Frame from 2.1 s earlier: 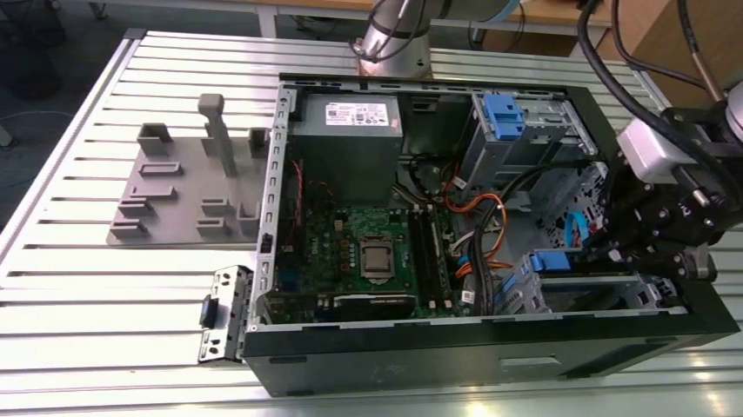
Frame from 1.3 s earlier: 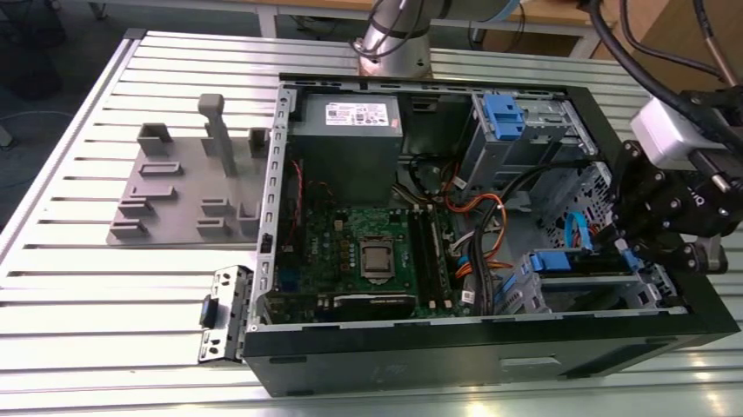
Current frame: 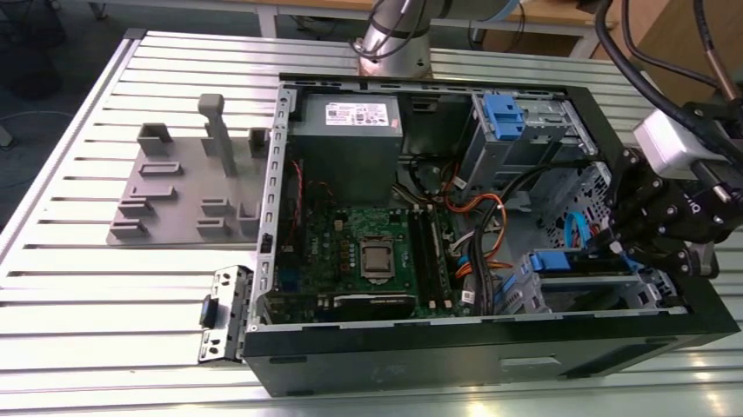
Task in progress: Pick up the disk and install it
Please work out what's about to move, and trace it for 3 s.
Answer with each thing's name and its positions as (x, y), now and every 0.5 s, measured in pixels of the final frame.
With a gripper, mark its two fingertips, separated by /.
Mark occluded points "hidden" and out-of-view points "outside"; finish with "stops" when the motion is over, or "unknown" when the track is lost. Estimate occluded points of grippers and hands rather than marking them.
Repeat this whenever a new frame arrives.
gripper: (594, 248)/(594, 249) (593, 250)/(593, 250) (600, 244)/(600, 244) (609, 238)/(609, 238) (617, 232)/(617, 232) stops

